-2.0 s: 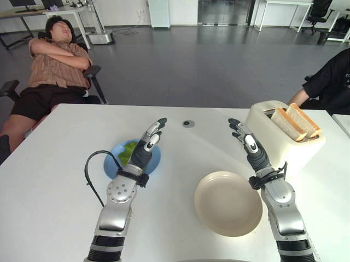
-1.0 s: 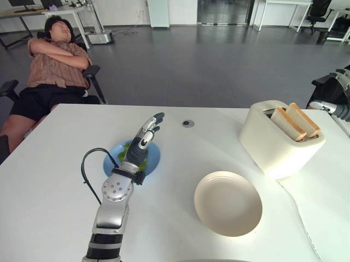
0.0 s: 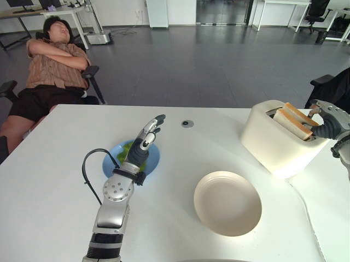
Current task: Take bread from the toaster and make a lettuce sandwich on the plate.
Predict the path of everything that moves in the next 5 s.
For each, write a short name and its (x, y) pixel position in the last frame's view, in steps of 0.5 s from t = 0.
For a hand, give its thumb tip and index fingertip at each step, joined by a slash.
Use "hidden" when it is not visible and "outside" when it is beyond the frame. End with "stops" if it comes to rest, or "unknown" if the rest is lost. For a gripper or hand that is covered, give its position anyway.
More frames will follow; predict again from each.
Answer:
white bread slice: (297, 123) (282, 86) (234, 176) (231, 199) (229, 201) stops
green lettuce leaf: (133, 158) (133, 158) (133, 158) (133, 158) (133, 158) (133, 158) (134, 158) (134, 158) (136, 158) (143, 152) (171, 157)
left robot hand: (153, 134)/(165, 115) (153, 135)/(165, 116) (153, 135)/(165, 116) (152, 135)/(163, 116) (143, 134)/(146, 116) (131, 145)/(115, 127) (136, 159)/(121, 140) (143, 162)/(128, 143) (140, 164)/(130, 146) (139, 157)/(139, 142) (166, 160)/(170, 147)
right robot hand: (304, 126)/(310, 114) (299, 84)/(308, 70) (242, 161)/(241, 151) (239, 180)/(235, 171) (249, 157)/(232, 148) (256, 129)/(236, 112) (255, 129)/(235, 112) (255, 129)/(235, 113) (254, 129)/(235, 112) (254, 127)/(236, 110) (255, 126)/(238, 108)

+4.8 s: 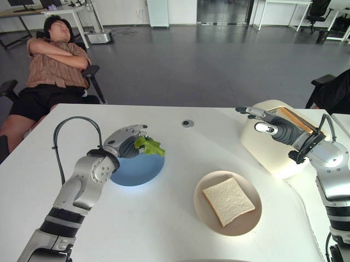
white bread slice: (229, 201) (229, 201) (229, 201) (225, 195) (224, 193) (224, 193) (224, 193) (224, 193) (224, 193) (225, 192) (227, 190)
white bread slice: (289, 129) (289, 129) (289, 129) (289, 129) (289, 129) (290, 128) (276, 119) (251, 125) (227, 184) (228, 185) (231, 183)
green lettuce leaf: (149, 146) (203, 174) (238, 200) (232, 196) (230, 195) (230, 195) (230, 195) (230, 195) (230, 196) (230, 195) (232, 192)
beige plate: (228, 204) (228, 204) (228, 204) (226, 197) (225, 194) (225, 194) (225, 194) (225, 194) (225, 194) (226, 193) (228, 191)
left robot hand: (145, 150)/(148, 136) (199, 175)/(203, 163) (233, 200)/(240, 187) (225, 183)/(227, 162) (208, 152)/(210, 132) (198, 140)/(202, 123) (198, 144)/(202, 128) (199, 148)/(203, 131) (203, 151)/(209, 133) (218, 181)/(232, 162) (229, 193)/(246, 182)
right robot hand: (254, 127)/(237, 109) (257, 124)/(240, 107) (258, 123)/(241, 106) (263, 118)/(246, 99) (280, 118)/(283, 92) (292, 126)/(304, 106) (281, 120)/(291, 106) (259, 119)/(267, 106) (233, 176)/(233, 164) (234, 178)/(234, 164) (239, 172)/(237, 161)

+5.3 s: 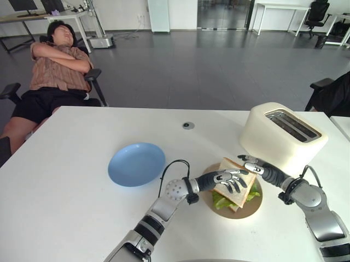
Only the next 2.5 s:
white bread slice: (230, 188) (231, 190) (231, 191) (229, 185) (221, 161) (213, 139)
white bread slice: (234, 182) (233, 183) (232, 185) (230, 179) (223, 157) (215, 135)
green lettuce leaf: (235, 191) (235, 194) (236, 195) (233, 189) (224, 165) (215, 142)
beige plate: (231, 190) (232, 192) (232, 193) (229, 187) (221, 163) (214, 141)
left robot hand: (231, 176)/(248, 172) (216, 170)/(262, 175) (207, 203)/(249, 208) (213, 243)/(220, 238) (215, 199)/(218, 190) (207, 166)/(209, 158)
right robot hand: (245, 165)/(239, 157) (259, 151)/(234, 137) (271, 187)/(242, 172) (260, 240)/(249, 228) (228, 198)/(224, 188) (212, 169)/(209, 160)

